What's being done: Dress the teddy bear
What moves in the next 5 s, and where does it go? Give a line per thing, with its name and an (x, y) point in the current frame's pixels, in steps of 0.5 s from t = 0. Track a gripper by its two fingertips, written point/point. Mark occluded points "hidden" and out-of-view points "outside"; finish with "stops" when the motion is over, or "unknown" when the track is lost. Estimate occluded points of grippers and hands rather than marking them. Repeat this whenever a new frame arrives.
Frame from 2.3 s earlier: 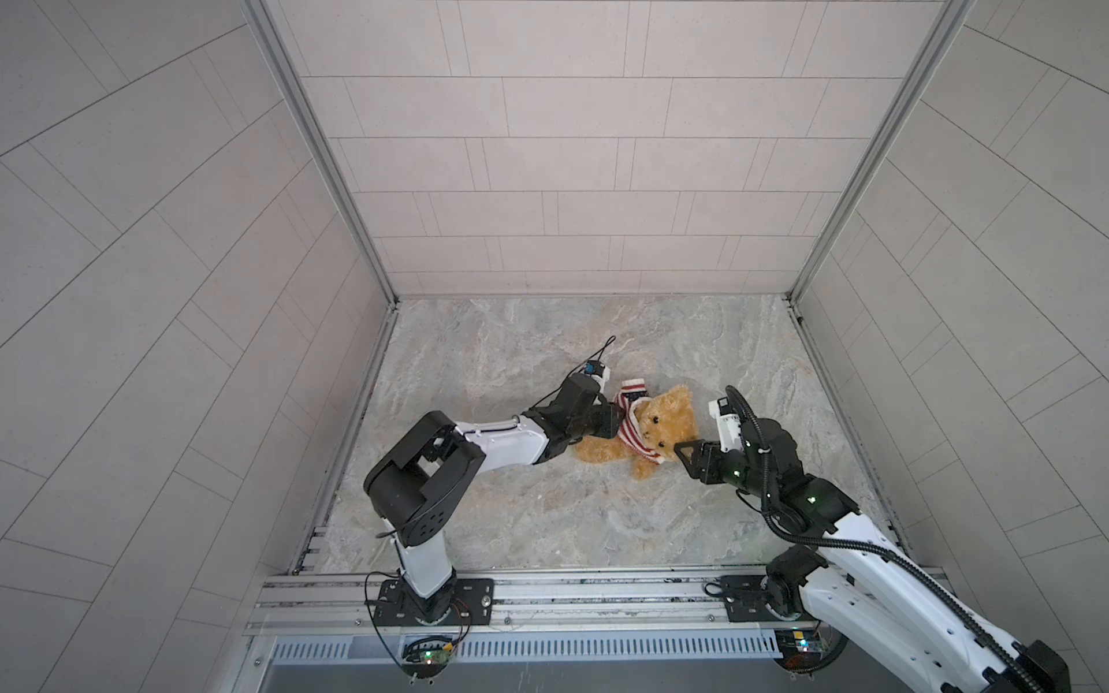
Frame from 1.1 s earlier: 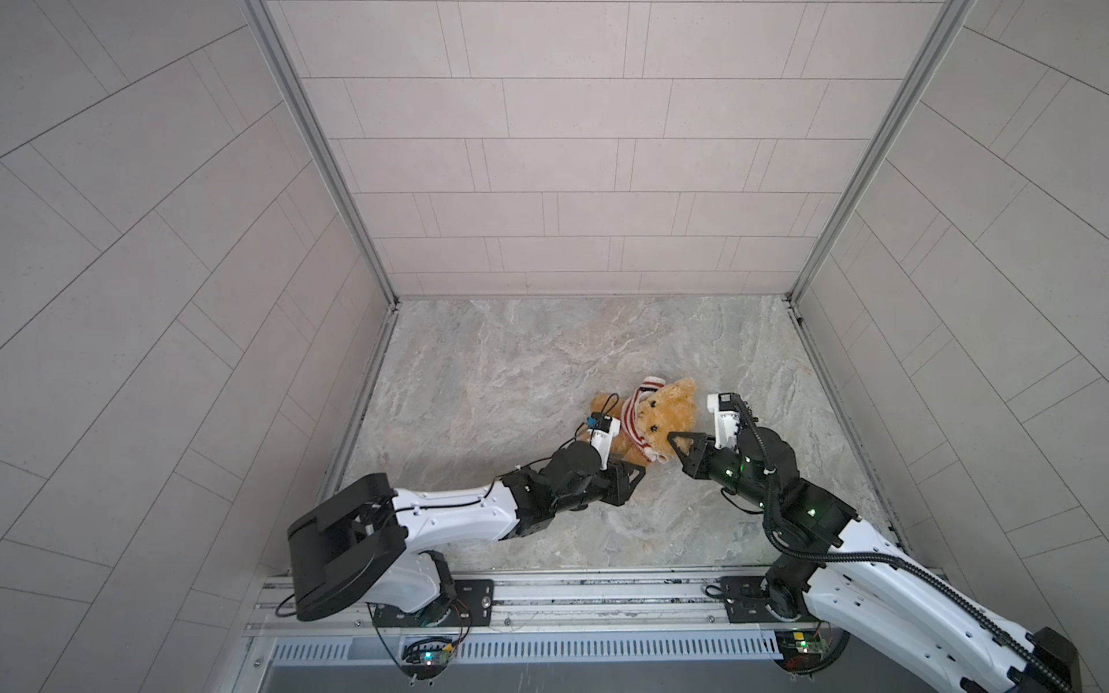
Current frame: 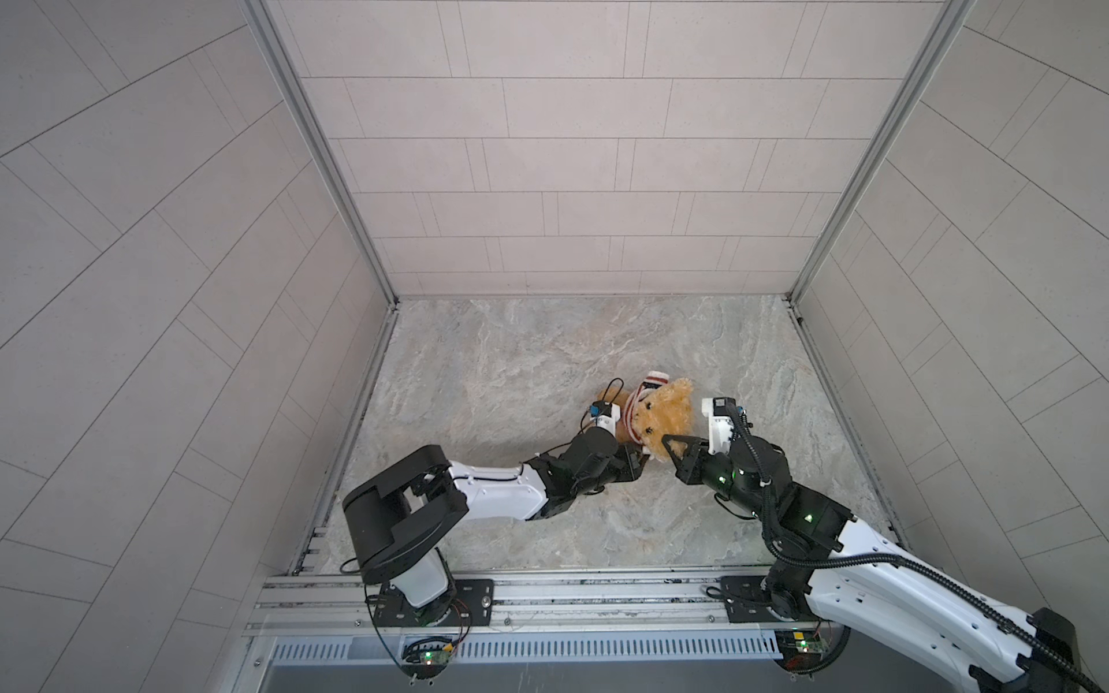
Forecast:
tan teddy bear: (648, 418) (651, 411) (641, 423) (633, 435) (626, 446) (642, 432) (652, 423) (653, 423) (652, 424) (647, 429) (641, 433)
red and white striped sweater: (639, 412) (644, 407) (633, 423) (625, 437) (617, 449) (634, 435) (645, 426) (646, 428) (645, 429) (639, 437) (631, 442)
left gripper: (646, 450)/(648, 457) (640, 441)/(641, 451) (626, 454)/(628, 460) (619, 467)/(621, 472) (615, 480)/(616, 485) (617, 487)/(617, 492) (617, 454)/(617, 461) (631, 436)/(631, 442) (628, 441)/(628, 448) (613, 457)/(613, 462) (598, 461)/(598, 466)
right gripper: (664, 435)/(662, 440) (666, 433)/(665, 439) (670, 439)/(668, 445) (671, 444)/(669, 449) (671, 448)/(669, 453) (674, 439)/(672, 444) (676, 433)/(674, 438) (678, 433)/(676, 438) (680, 434)/(678, 439) (683, 440)/(681, 445) (684, 444)/(683, 449)

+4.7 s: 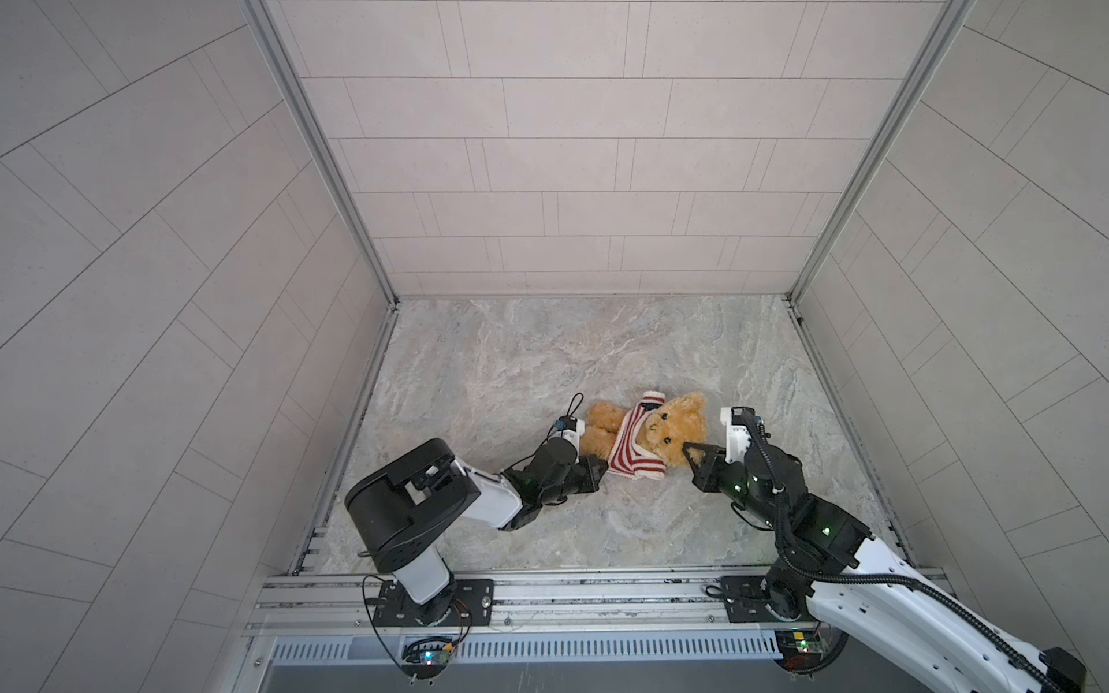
left gripper: (607, 463)/(607, 468) (594, 459)/(594, 464) (595, 459)/(595, 464) (609, 467)/(609, 472) (623, 472)/(623, 477) (631, 469)/(631, 474) (622, 465)/(622, 470) (604, 465)/(604, 470) (597, 465)/(597, 470) (603, 471)/(602, 476) (604, 473)/(602, 478)

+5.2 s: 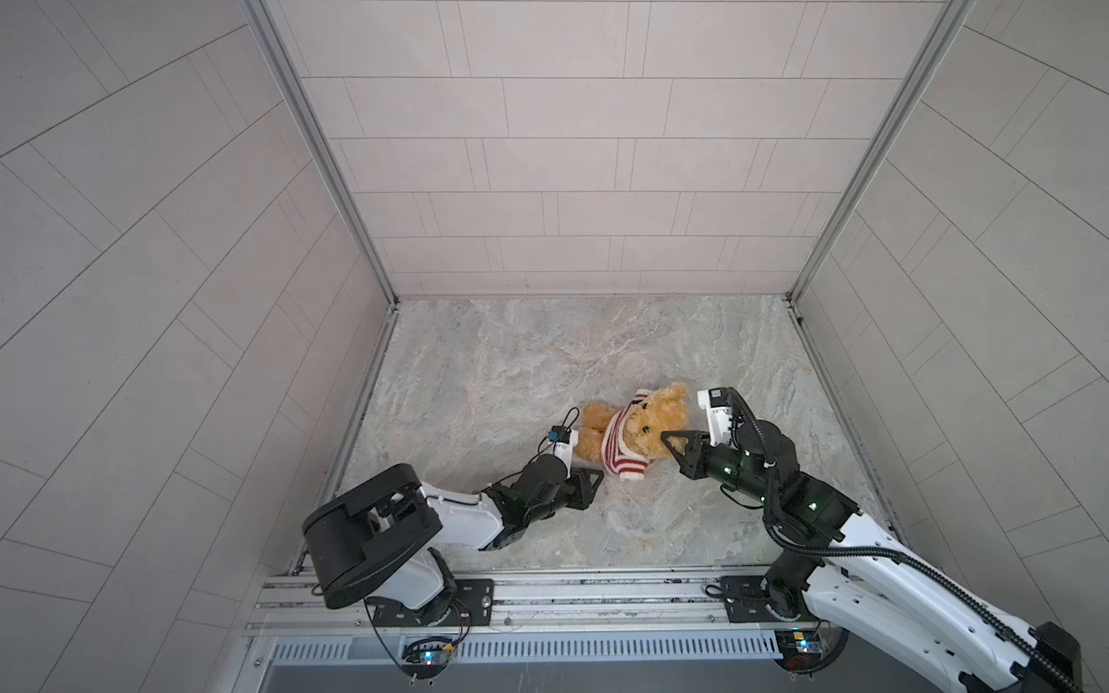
tan teddy bear: (632, 430) (625, 432) (618, 434) (603, 451) (596, 462) (601, 461) (601, 461) (602, 461) (606, 461) (604, 471) (595, 484)
red and white striped sweater: (624, 438) (619, 439) (614, 440) (601, 459) (596, 472) (600, 471) (600, 471) (600, 471) (603, 471) (602, 478) (597, 490)
left gripper: (603, 471)/(601, 476) (595, 463)/(593, 471) (587, 455)/(584, 466) (581, 453)/(579, 465) (583, 453)/(582, 464) (589, 451)/(587, 461) (589, 450)/(587, 461) (588, 452)/(586, 463) (581, 453)/(579, 464) (572, 449)/(570, 460) (574, 444)/(569, 456)
right gripper: (662, 431)/(660, 437) (655, 432)/(654, 437) (649, 433)/(647, 438) (636, 446)/(634, 451) (630, 453)/(628, 458) (625, 432)/(623, 437) (619, 424)/(618, 430) (624, 425)/(623, 430) (627, 428)/(626, 433) (628, 441)/(627, 446) (626, 457)/(624, 463)

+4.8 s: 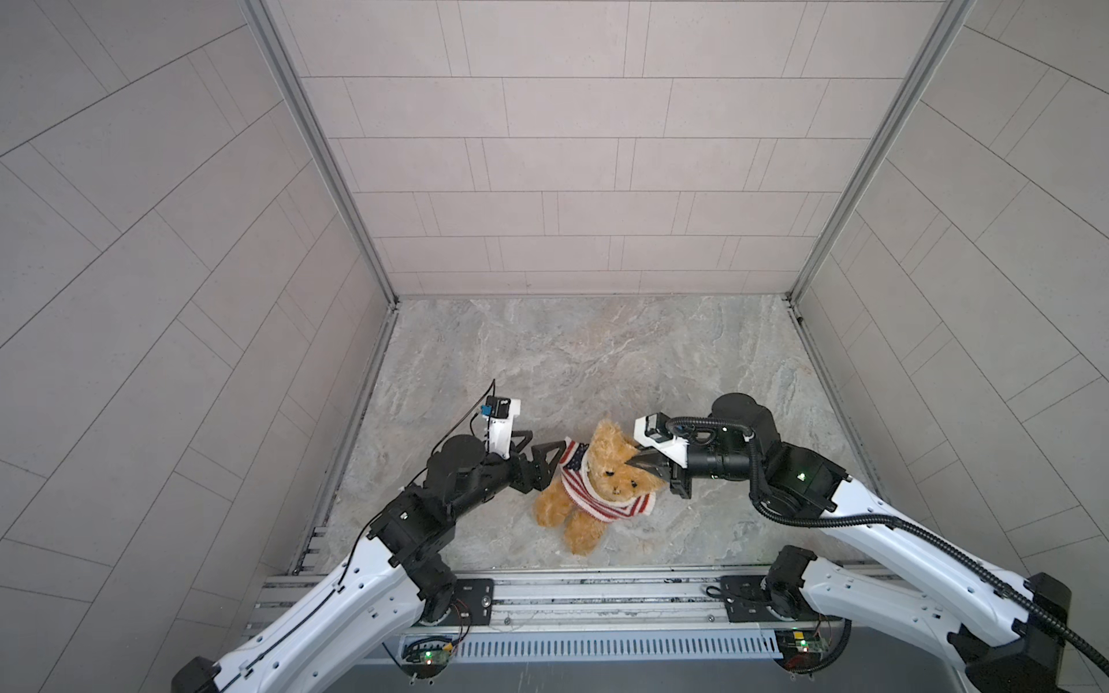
tan teddy bear: (598, 485) (594, 482) (592, 479) (596, 477) (608, 475) (620, 475) (622, 475) (599, 462) (576, 453) (558, 452) (559, 450)
red and white striped sweater: (598, 489) (595, 488) (594, 484) (597, 480) (607, 477) (617, 475) (617, 475) (598, 467) (579, 457) (565, 445) (565, 446)
left gripper: (565, 442)/(563, 454) (574, 450)/(569, 461) (565, 461)/(563, 470) (560, 467)/(558, 475) (557, 467)/(556, 474) (554, 464)/(554, 471) (573, 471)/(571, 478) (584, 484)/(583, 491) (581, 487)/(579, 495) (563, 476)/(561, 485) (566, 446)/(563, 455)
right gripper: (627, 457)/(626, 463) (619, 449)/(617, 454) (601, 432)/(600, 438) (599, 421)/(597, 426) (617, 440)/(615, 445) (636, 508)/(632, 515) (641, 492)/(637, 499) (613, 459)/(611, 466) (594, 449)/(592, 455) (593, 468)/(589, 473) (598, 477)/(596, 482)

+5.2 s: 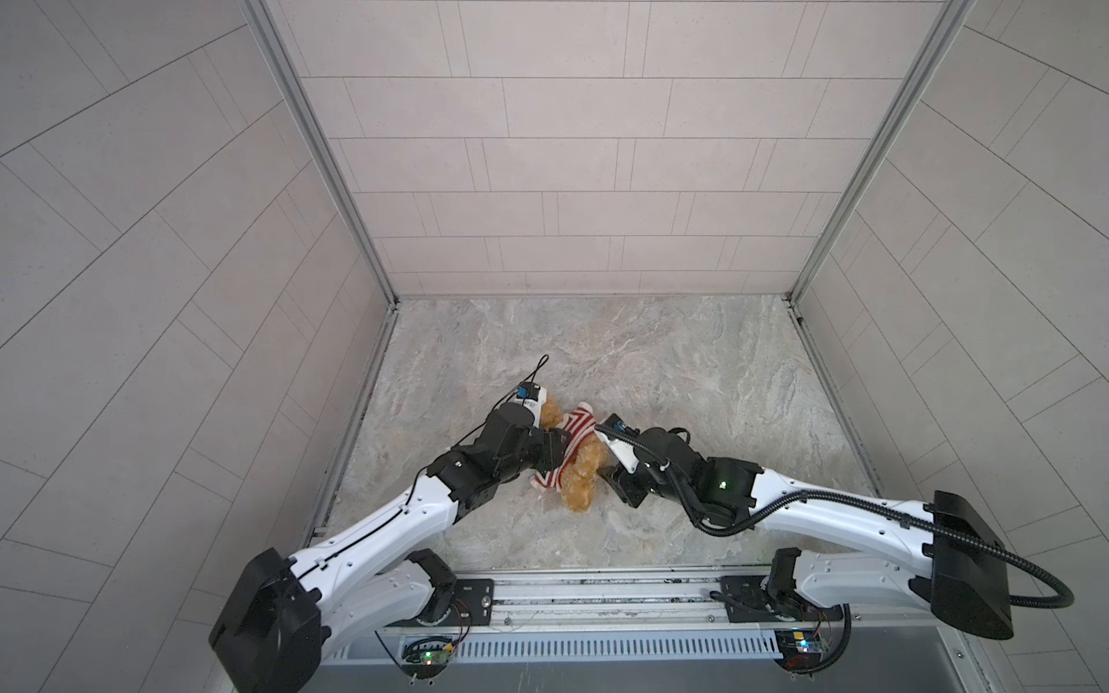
tan teddy bear: (560, 449) (556, 437) (558, 432) (560, 427) (568, 427) (584, 431) (595, 435) (597, 438) (600, 442) (601, 442) (612, 438)
red and white striped sweater: (563, 447) (565, 437) (568, 433) (570, 429) (579, 428) (593, 433) (600, 438) (601, 442) (601, 445) (603, 444) (613, 438)
left gripper: (570, 433)/(567, 444) (575, 416)/(572, 428) (578, 410)/(574, 421) (581, 404)/(577, 415) (582, 399)/(578, 409) (580, 431)/(577, 440) (581, 481)/(579, 487) (585, 476)/(583, 484) (589, 471)/(587, 480) (595, 464)/(593, 473) (596, 449)/(596, 459)
right gripper: (600, 468)/(598, 473) (624, 435)/(622, 440) (613, 435)/(611, 440) (602, 435)/(601, 440) (604, 436)/(602, 442) (621, 441)/(618, 447) (627, 447)/(626, 452) (627, 452)/(626, 458) stops

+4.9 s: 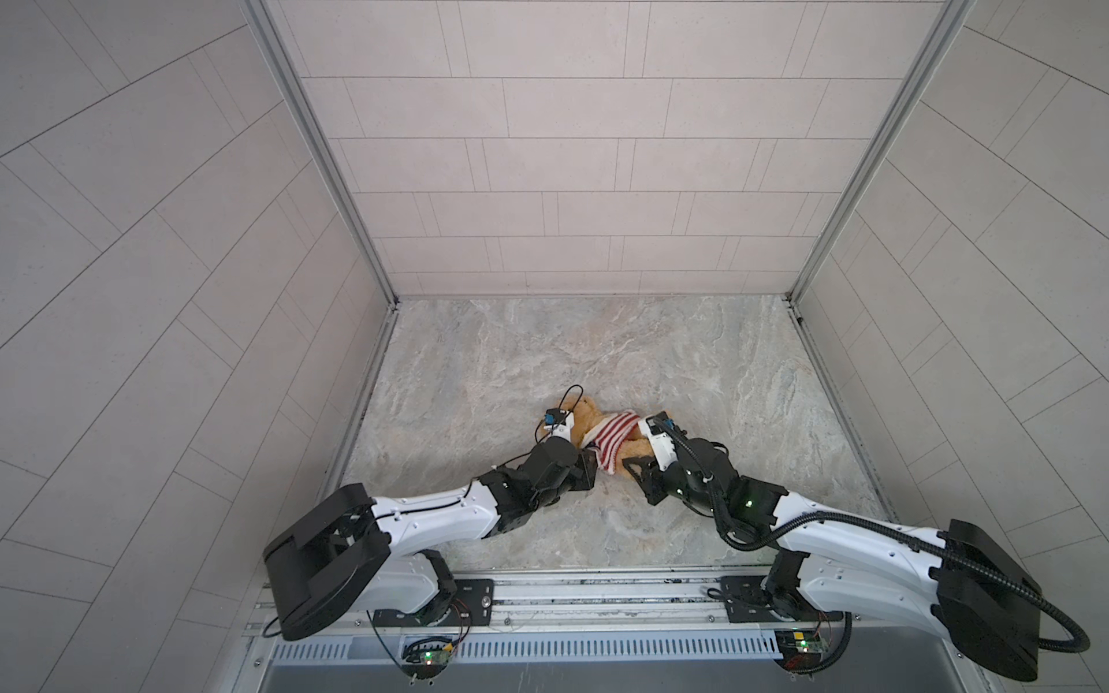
tan teddy bear: (610, 438) (626, 437) (624, 447) (628, 456) (628, 459) (627, 458) (626, 458) (623, 457) stops
red and white striped sweater: (612, 438) (624, 438) (619, 449) (625, 458) (626, 461) (625, 462) stops
left gripper: (596, 449)/(596, 459) (596, 449)/(598, 461) (586, 459)/(586, 468) (596, 463)/(595, 472) (598, 466)/(596, 475) (596, 469)/(594, 477) (593, 472)/(592, 479) (599, 477)/(598, 483) (611, 484)/(610, 489) (607, 482)/(605, 489) (603, 480)/(601, 489)
right gripper: (624, 457)/(622, 463) (634, 457)/(632, 463) (655, 459)/(653, 464) (669, 457)/(652, 476) (668, 459)/(649, 479) (658, 464)/(646, 478) (648, 470)/(642, 477) (640, 472)/(637, 478) (633, 473)/(631, 479) stops

